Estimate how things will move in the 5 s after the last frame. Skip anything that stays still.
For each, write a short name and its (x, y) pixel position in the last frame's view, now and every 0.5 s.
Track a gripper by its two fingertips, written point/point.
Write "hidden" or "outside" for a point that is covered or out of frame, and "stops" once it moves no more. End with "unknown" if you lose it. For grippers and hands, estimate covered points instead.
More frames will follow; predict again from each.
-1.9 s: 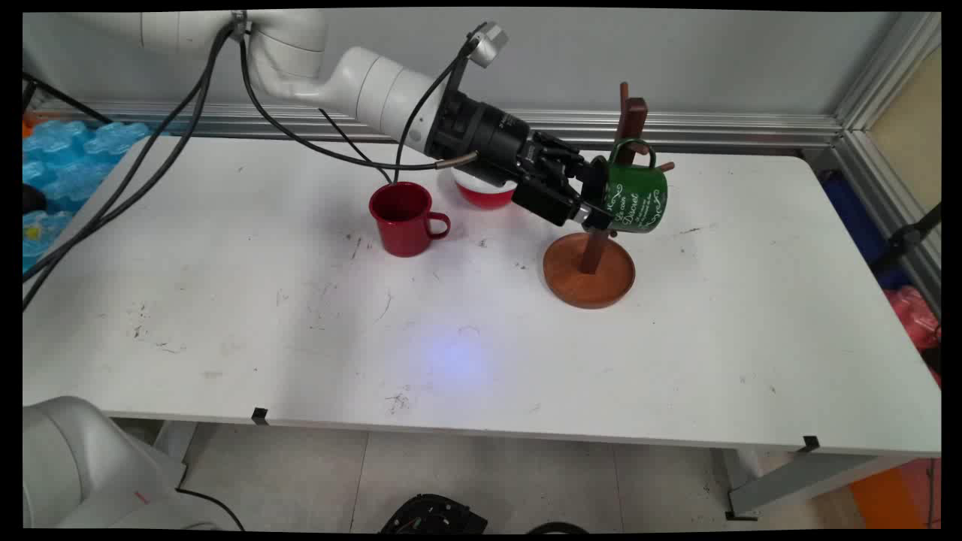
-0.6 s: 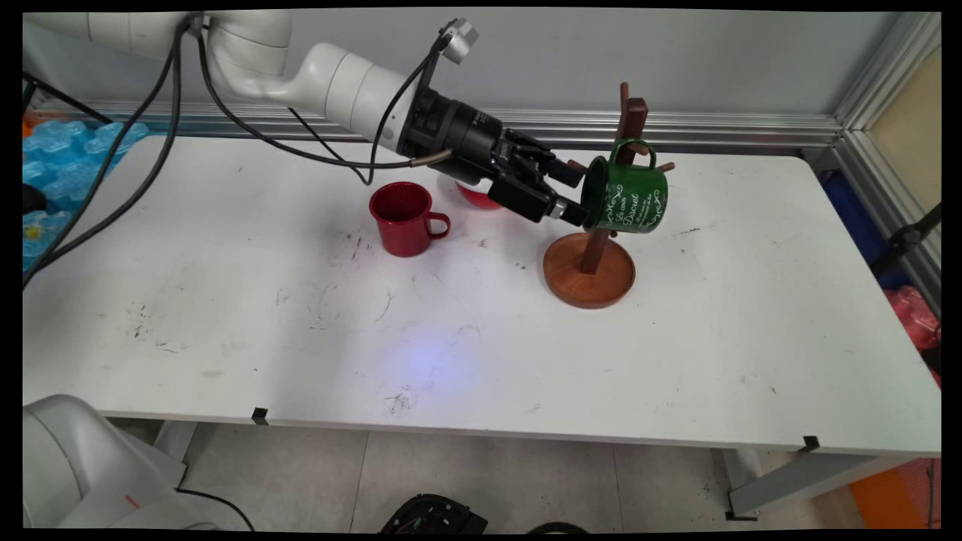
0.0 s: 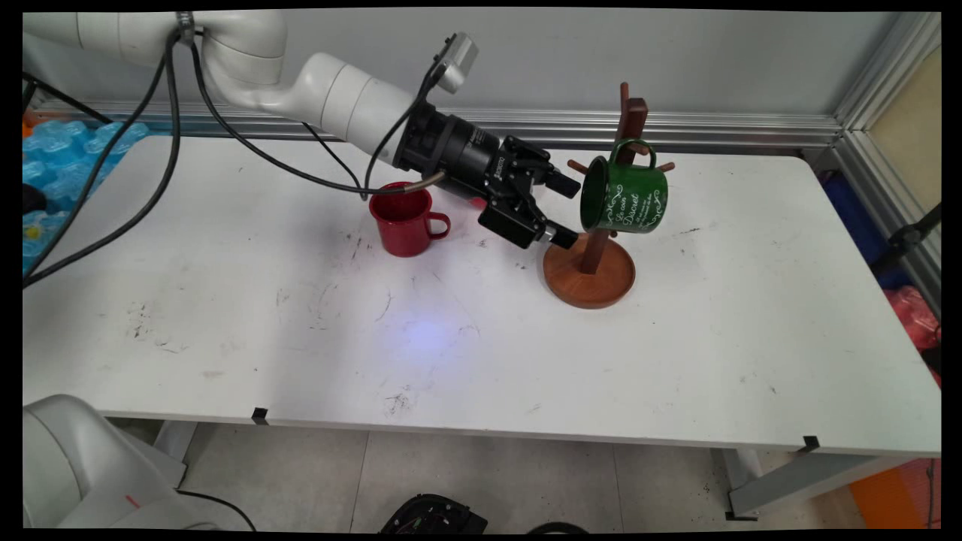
black robot gripper: (576, 240)/(579, 189) (584, 245)/(588, 193) (595, 243)/(596, 193) (608, 239)/(606, 189) (617, 237)/(612, 188) (621, 235)/(616, 188) (622, 233)/(618, 187) (622, 229)/(619, 187) (623, 221)/(622, 200) stops

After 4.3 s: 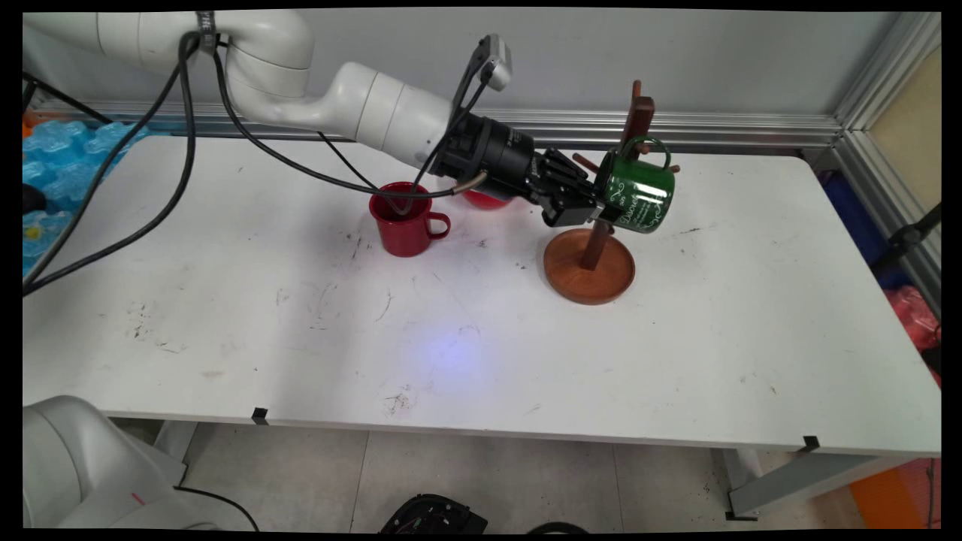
green mug with white lettering: (634, 191) (635, 189) (636, 188) (637, 186) (638, 188) (640, 187) (638, 185) (631, 186) (607, 199) (576, 218) (535, 240)
black robot gripper: (621, 216)/(622, 207) (621, 215)/(623, 206) (622, 213)/(623, 205) (622, 212)/(624, 205) (622, 214)/(624, 206) (623, 211)/(625, 204) (622, 208)/(623, 200) (614, 209)/(615, 202) (587, 222)/(589, 214) (553, 239)/(555, 232) (510, 260)/(514, 253)

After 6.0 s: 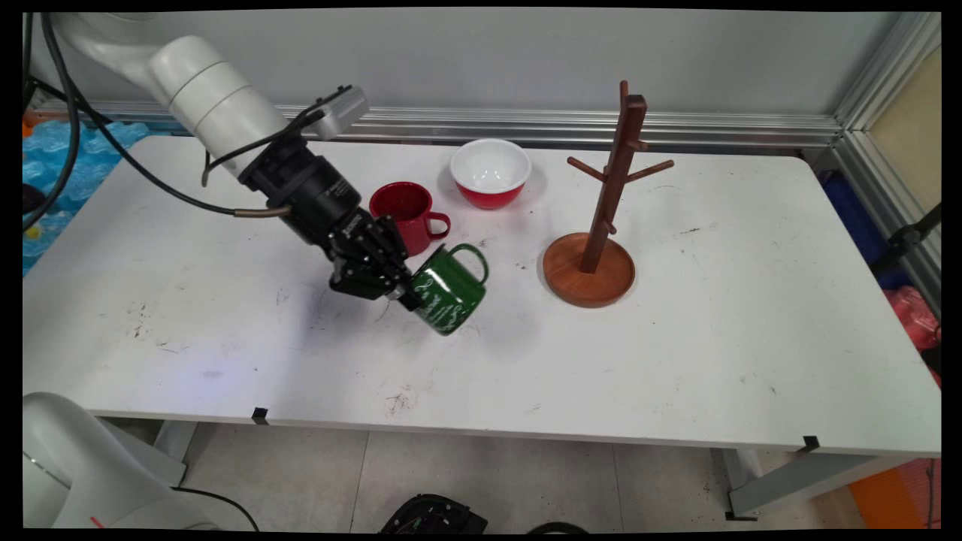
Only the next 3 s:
green mug with white lettering: (446, 290) (420, 299) (406, 297) (395, 294) (393, 284) stops
black robot gripper: (418, 307)/(422, 301) (390, 315)/(394, 309) (376, 312)/(382, 306) (366, 307)/(372, 301) (366, 296)/(373, 292) (363, 292)/(373, 287) (353, 297)/(371, 284)

